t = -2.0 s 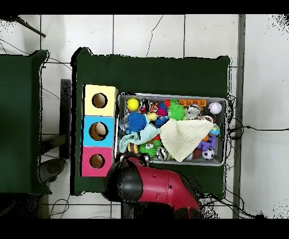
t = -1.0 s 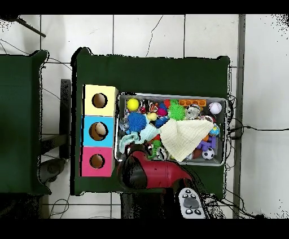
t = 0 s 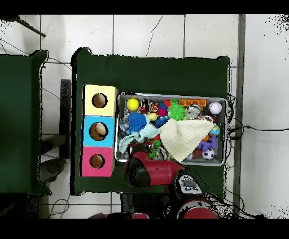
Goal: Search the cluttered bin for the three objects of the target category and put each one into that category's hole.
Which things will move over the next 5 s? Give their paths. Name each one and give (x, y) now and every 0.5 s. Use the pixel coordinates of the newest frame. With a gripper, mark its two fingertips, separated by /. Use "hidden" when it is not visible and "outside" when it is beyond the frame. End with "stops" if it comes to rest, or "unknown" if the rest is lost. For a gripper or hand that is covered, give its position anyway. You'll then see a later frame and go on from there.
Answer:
light blue cloth: (141, 133) (141, 133) (143, 133) (147, 133) (149, 134) (153, 131) (161, 130) (178, 119) (187, 115) (187, 111) (187, 111)
blue spiky ball: (137, 122) (137, 122) (137, 122) (137, 122) (137, 122) (137, 123) (138, 127) stops
gripper: (137, 139)/(146, 137) (140, 137)/(143, 137) (147, 135)/(147, 135) (159, 134)/(159, 134) (168, 132)/(168, 132) (171, 127)/(171, 127) (178, 125)/(178, 125) (192, 119)/(192, 119) (201, 113)/(202, 112) (199, 114)/(208, 108) (173, 106)/(182, 100)

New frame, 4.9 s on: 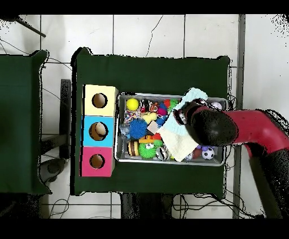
pink plastic bowl: hidden hidden hidden hidden hidden hidden (49, 103) hidden (92, 38) (97, 29) (99, 28)
gripper: (179, 107)/(187, 102) (139, 105)/(148, 100) (128, 111)/(137, 108) (136, 116)/(145, 113) (141, 117)/(149, 115) (138, 113)/(147, 112) (139, 115)/(148, 114) (142, 117)/(150, 116) (131, 110)/(139, 109) (123, 103)/(131, 102) (129, 106)/(138, 105)

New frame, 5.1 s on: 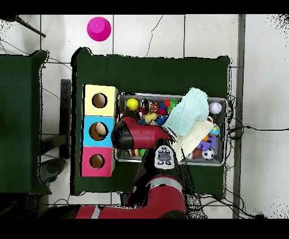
gripper: (131, 107)/(139, 106) (131, 110)/(139, 109) (130, 117)/(138, 116) (129, 118)/(138, 117) (130, 108)/(138, 107) (135, 110)/(135, 110) (133, 107)/(133, 107) (129, 106)/(137, 106) (128, 108)/(136, 108) (126, 112)/(134, 112) (128, 118)/(136, 117)

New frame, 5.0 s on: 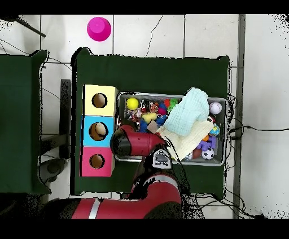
multicolored knotted rope toy: (134, 119) (134, 119) (133, 115) (133, 106) (129, 100) (122, 100) (114, 98) (107, 97) (100, 100) (95, 106) (91, 108)
yellow ball: (132, 104) (132, 104) (132, 104) hidden hidden (130, 106) (129, 108) stops
gripper: (128, 118)/(136, 117) (133, 121)/(135, 121) (133, 119)/(133, 119) (132, 108)/(132, 108) (130, 104)/(130, 104) (121, 106)/(121, 106) (113, 104)/(113, 104) (105, 102)/(105, 102) (100, 105)/(100, 105) (92, 113)/(92, 113) (87, 113)/(87, 113)

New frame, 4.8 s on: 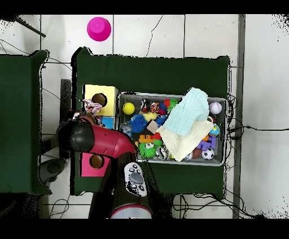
multicolored knotted rope toy: (92, 108) (90, 108) (89, 109) (91, 105) (96, 100) (109, 91) (109, 92) (105, 95) stops
gripper: (89, 113)/(89, 113) (87, 113)/(87, 113) (86, 113)/(86, 113) (86, 112)/(86, 112) (94, 104)/(94, 104) (109, 94)/(109, 94) (108, 95)/(108, 95) (104, 100)/(104, 100) (103, 100)/(103, 100) stops

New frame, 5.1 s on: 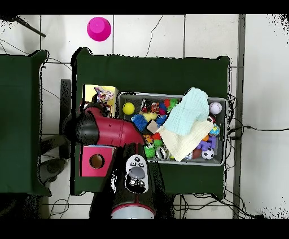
gripper: (101, 102)/(101, 102) (97, 103)/(106, 105) (97, 103)/(106, 105) (92, 112)/(101, 113) (86, 115)/(96, 116) (88, 101)/(98, 102) (93, 89)/(93, 89) (93, 87)/(93, 87) (98, 89)/(98, 89) (103, 86)/(103, 86) (104, 83)/(104, 83)

